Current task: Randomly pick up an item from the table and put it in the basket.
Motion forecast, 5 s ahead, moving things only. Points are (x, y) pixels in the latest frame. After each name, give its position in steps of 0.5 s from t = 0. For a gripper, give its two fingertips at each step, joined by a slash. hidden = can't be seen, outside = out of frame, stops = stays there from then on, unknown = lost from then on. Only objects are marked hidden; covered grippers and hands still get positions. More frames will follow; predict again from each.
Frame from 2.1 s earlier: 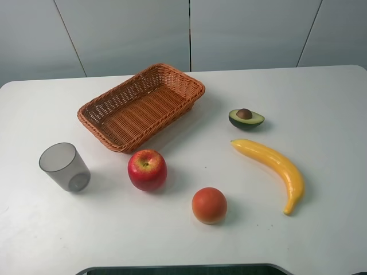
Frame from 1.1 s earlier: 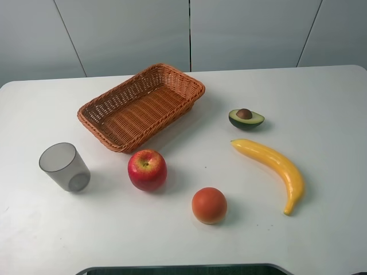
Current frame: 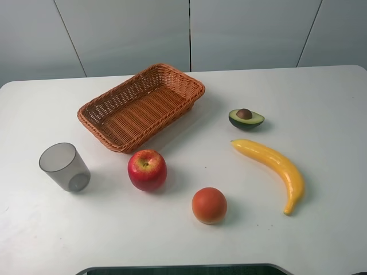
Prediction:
black robot gripper: outside outside outside outside (234, 177)/(234, 164) (170, 181)/(187, 165) (126, 179)/(161, 160) (124, 170)/(167, 152) (122, 167)/(170, 150) (124, 173)/(170, 157) (128, 178)/(170, 163)

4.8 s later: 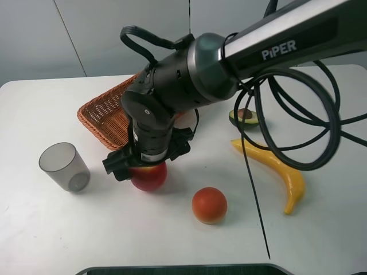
red apple: (147, 170) (150, 169) (151, 169) (154, 169) (152, 148) (149, 116) (146, 83) (153, 78) (162, 82) (171, 88) (176, 89)
black robot gripper: (126, 179)/(171, 163) (131, 178)/(170, 164) (133, 178)/(169, 164) (136, 178)/(172, 163) (131, 160)/(172, 139) (130, 128)/(168, 108) (130, 94)/(163, 76) (128, 91)/(163, 71) (125, 97)/(166, 75) (125, 99)/(169, 75) (155, 92)/(199, 70)

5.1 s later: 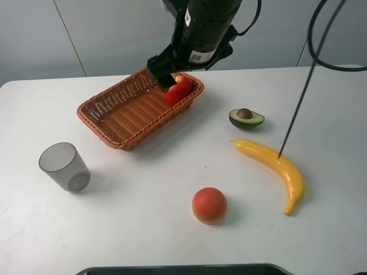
black robot gripper: (162, 91)/(206, 69) (222, 107)/(270, 90) (304, 105)/(366, 102) outside outside outside outside outside outside outside outside

